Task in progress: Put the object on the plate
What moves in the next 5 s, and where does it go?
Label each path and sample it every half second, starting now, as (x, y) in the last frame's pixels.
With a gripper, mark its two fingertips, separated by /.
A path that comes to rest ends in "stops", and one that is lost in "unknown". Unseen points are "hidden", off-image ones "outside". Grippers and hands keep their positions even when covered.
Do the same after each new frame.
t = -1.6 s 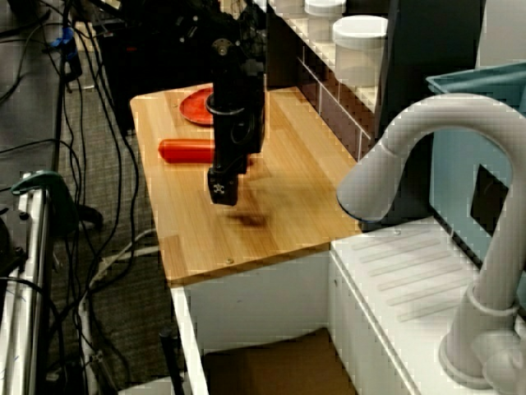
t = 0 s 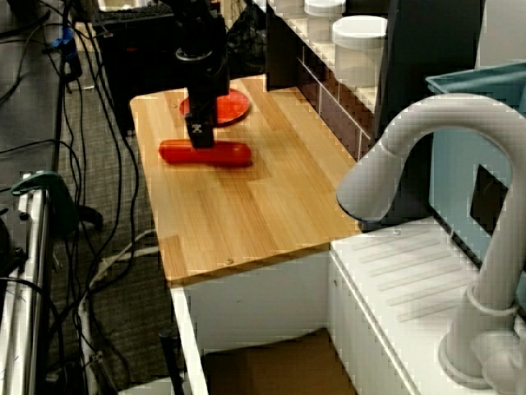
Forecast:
red toy sausage: (205, 152) (205, 152) (205, 152) (205, 153) (201, 146) (195, 108) (202, 82) (206, 81) (205, 92) (205, 97) (205, 97)
black robot gripper: (203, 147)/(211, 123) (193, 137)/(200, 115) (202, 152)/(210, 129) (209, 165)/(215, 144) (206, 162)/(210, 144) (202, 121)/(203, 105) (212, 95)/(209, 80) (216, 93)/(213, 79) (215, 104)/(212, 89) (215, 111)/(211, 93) (216, 117)/(210, 92)

